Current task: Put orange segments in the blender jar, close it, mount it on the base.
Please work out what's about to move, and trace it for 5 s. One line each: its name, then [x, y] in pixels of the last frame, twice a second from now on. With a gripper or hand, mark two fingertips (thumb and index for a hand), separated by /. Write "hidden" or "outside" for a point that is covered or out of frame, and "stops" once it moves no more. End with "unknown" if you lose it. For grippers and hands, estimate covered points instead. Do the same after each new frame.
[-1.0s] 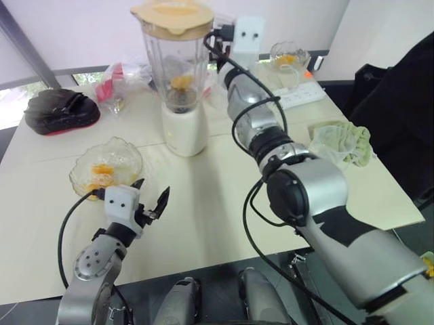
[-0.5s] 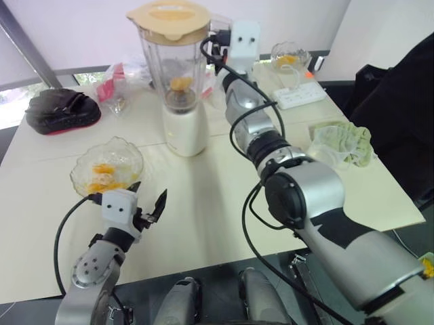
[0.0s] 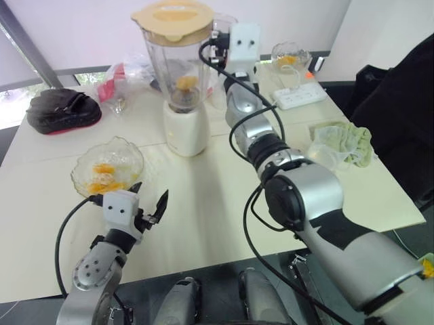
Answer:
clear blender jar with yellow lid: [179, 55] [183, 55] [187, 54] [208, 55] [221, 109] [225, 131] [227, 148] [225, 150] [227, 151] [229, 151] [231, 152]
left gripper: [142, 182]/[168, 190] [145, 182]/[171, 190] [154, 178]/[179, 186] [158, 172]/[182, 181] [160, 174]/[182, 184] [160, 175]/[182, 186] [161, 176]/[182, 187] [164, 174]/[185, 186] [166, 175]/[187, 187] stops
right gripper: [218, 37]/[229, 36] [223, 36]/[233, 35] [227, 34]/[238, 33] [250, 33]/[264, 32] [260, 91]/[275, 88] [261, 118]/[277, 115] [258, 138]/[275, 136] [252, 150]/[280, 143] [255, 153]/[281, 146] [261, 154]/[279, 150] [264, 152]/[279, 149]

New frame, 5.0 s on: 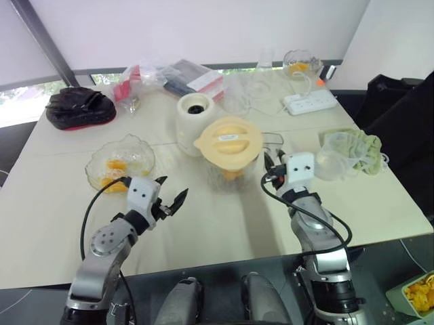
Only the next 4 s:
clear blender jar with yellow lid: [231, 152] [243, 131] [245, 56] [210, 40] [184, 48] [186, 56] [187, 62] [184, 61] [189, 61]
right gripper: [264, 152]/[279, 149] [277, 135]/[290, 133] [290, 58]/[309, 55] [253, 36]/[267, 33] [223, 39]/[234, 38] [224, 46]/[235, 45] [224, 52]/[236, 51] [214, 64]/[243, 60] [220, 105]/[254, 97]
hand on the right: outside outside [418, 1]/[414, 6] [401, 2]/[396, 11] [390, 4]/[384, 12] [350, 11]/[343, 19] [316, 17]/[309, 27] stops

